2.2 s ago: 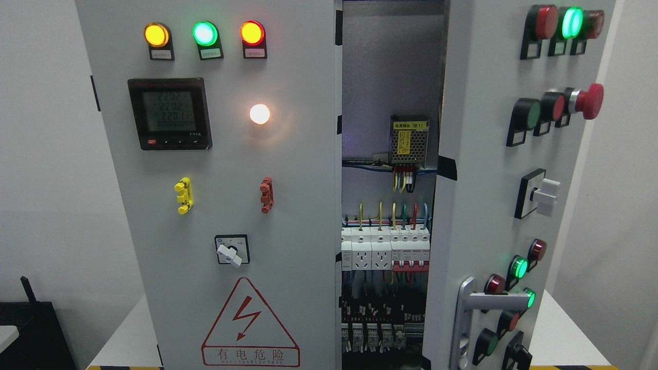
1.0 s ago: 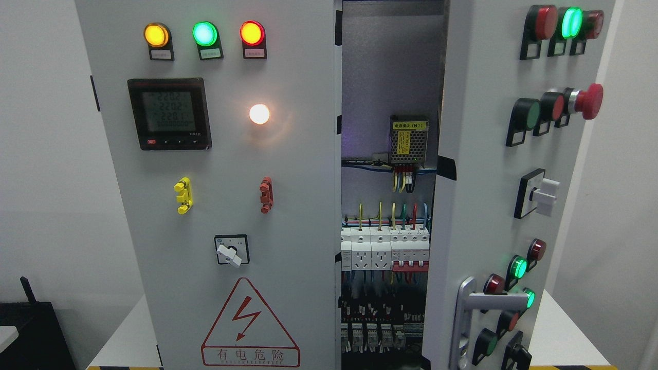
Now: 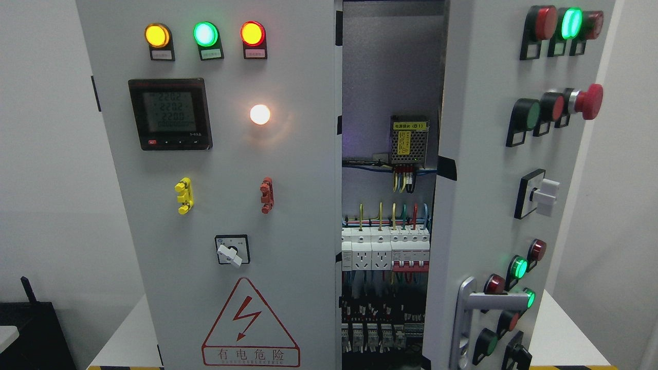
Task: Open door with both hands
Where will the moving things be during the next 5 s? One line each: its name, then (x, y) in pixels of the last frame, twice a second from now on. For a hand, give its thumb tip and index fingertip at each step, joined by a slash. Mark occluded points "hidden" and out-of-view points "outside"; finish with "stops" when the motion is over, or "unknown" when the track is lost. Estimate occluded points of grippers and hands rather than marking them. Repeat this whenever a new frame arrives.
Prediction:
left robot hand: outside outside outside outside outside (0, 334)/(5, 326) (0, 312)/(23, 305) (0, 273)/(65, 268) (7, 241)/(112, 238) (30, 205)/(160, 207) (94, 188)/(211, 203)

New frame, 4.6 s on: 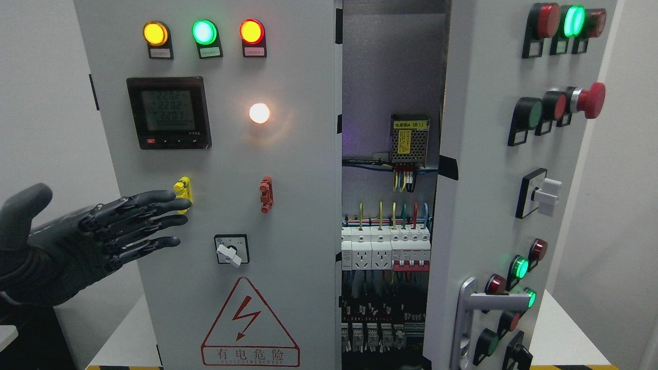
grey cabinet door with buttons and handle: (510, 190) (510, 190) (510, 190) (510, 190) (510, 190) (510, 190) (510, 190) (510, 190) (520, 191) (536, 192) (566, 194)
left robot hand: (45, 189)/(174, 195) (107, 188)/(221, 205) (146, 169)/(258, 194) (196, 158)/(304, 193) (254, 151)/(354, 197) (295, 152)/(393, 203) (330, 141)/(425, 193) (366, 126)/(453, 179) (400, 118)/(481, 173) (432, 113)/(507, 171) (481, 119)/(556, 179)

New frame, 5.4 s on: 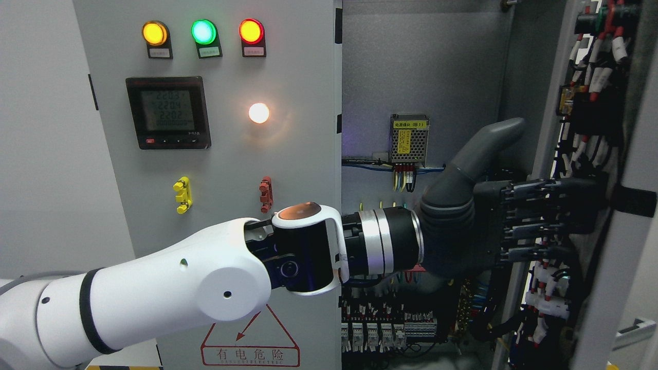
grey cabinet door with buttons and handle: (590, 195) (603, 196) (614, 197) (618, 197) stops
left robot hand: (521, 124)/(595, 186) (593, 138)/(630, 202) (653, 150)/(657, 216) (657, 156)/(657, 225) (657, 162)/(657, 232) (657, 164)/(657, 233) (657, 165)/(657, 235) (616, 183)/(657, 244) (466, 246)/(539, 296) (362, 316)/(427, 353) (318, 366)/(382, 369)

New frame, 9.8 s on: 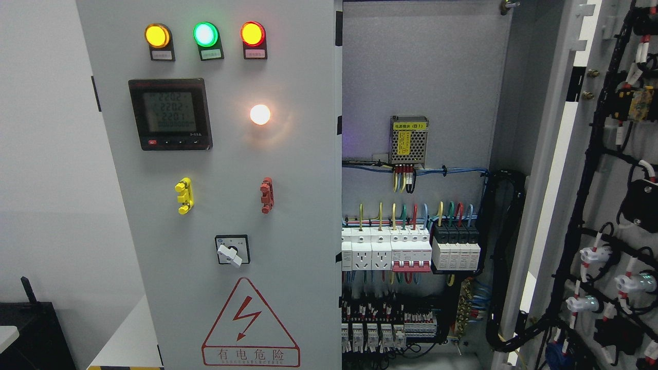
robot's right hand: outside outside outside outside outside outside outside outside outside outside (398, 341)

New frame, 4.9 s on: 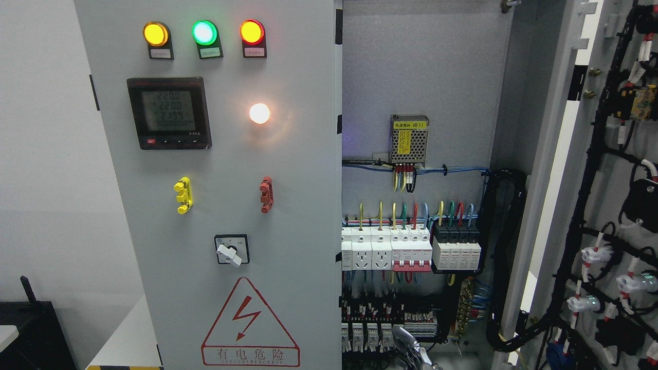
right robot hand: (426, 365)/(396, 328) (412, 338)/(386, 306) (405, 321)/(379, 298) (394, 312)/(370, 294) (381, 305)/(358, 290) (370, 297)/(347, 283) (366, 296)/(342, 283) (362, 296)/(337, 283) (359, 293)/(336, 282) stops

